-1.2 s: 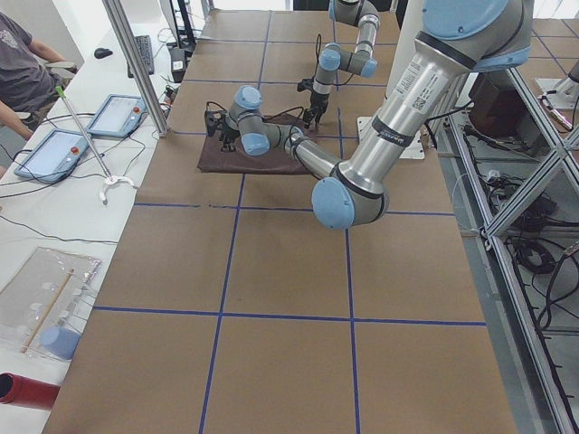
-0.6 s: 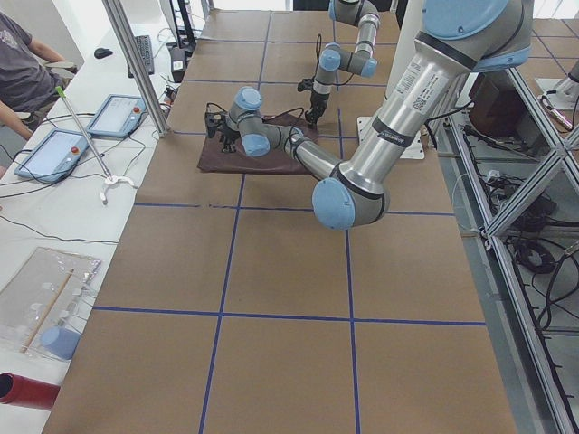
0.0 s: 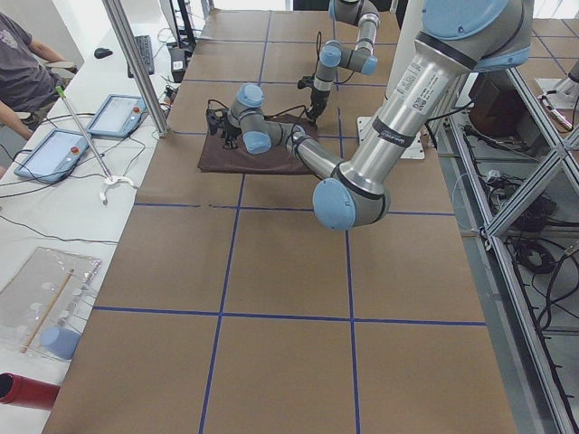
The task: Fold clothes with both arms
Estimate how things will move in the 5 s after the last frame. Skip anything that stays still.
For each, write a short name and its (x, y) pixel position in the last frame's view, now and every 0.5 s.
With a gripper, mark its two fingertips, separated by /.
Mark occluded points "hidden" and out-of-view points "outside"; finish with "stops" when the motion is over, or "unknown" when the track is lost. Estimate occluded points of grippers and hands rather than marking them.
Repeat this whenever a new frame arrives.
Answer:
dark brown garment: (258, 146) (269, 141) (279, 137) (279, 137) (280, 137) (280, 136) (281, 135) (282, 134) (282, 133) (279, 133) (276, 133)
robot's left gripper: (225, 148)/(223, 138) (270, 148)/(266, 138) (323, 159)/(317, 151) (338, 164)/(331, 157) (340, 165)/(335, 159) (336, 162)/(336, 162) (341, 148)/(341, 148) (346, 127)/(345, 127) (299, 122)/(298, 122) (260, 136)/(260, 135) (224, 151)/(221, 137)
robot's right gripper: (311, 125)/(312, 125) (318, 112)/(318, 112) (326, 111)/(327, 111) (327, 112)/(328, 111) (327, 111)/(328, 111) (328, 110)/(328, 110) (330, 106)/(330, 106) (333, 88)/(334, 88) (299, 88)/(300, 88) (269, 99)/(269, 99) (229, 101)/(237, 99)

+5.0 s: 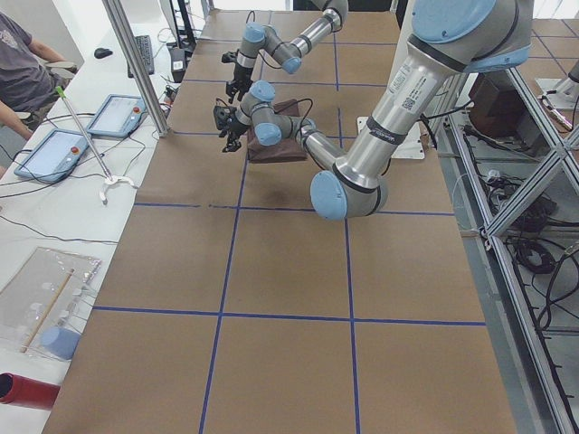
robot's left gripper: (224, 151)/(221, 138) (228, 166)/(229, 145) (189, 219)/(203, 198) (175, 273)/(192, 247) (191, 298)/(205, 269) (214, 314)/(225, 284) (222, 295)/(228, 264) (225, 278)/(231, 249) (248, 289)/(251, 259) (252, 287)/(255, 256) (254, 295)/(260, 265)
robot's right gripper: (230, 103)/(238, 100) (229, 76)/(239, 72) (242, 34)/(246, 27) (256, 14)/(258, 7) (263, 13)/(266, 5) (273, 12)/(275, 4) (277, 14)/(279, 6) (279, 15)/(281, 8) (278, 17)/(280, 10) stops

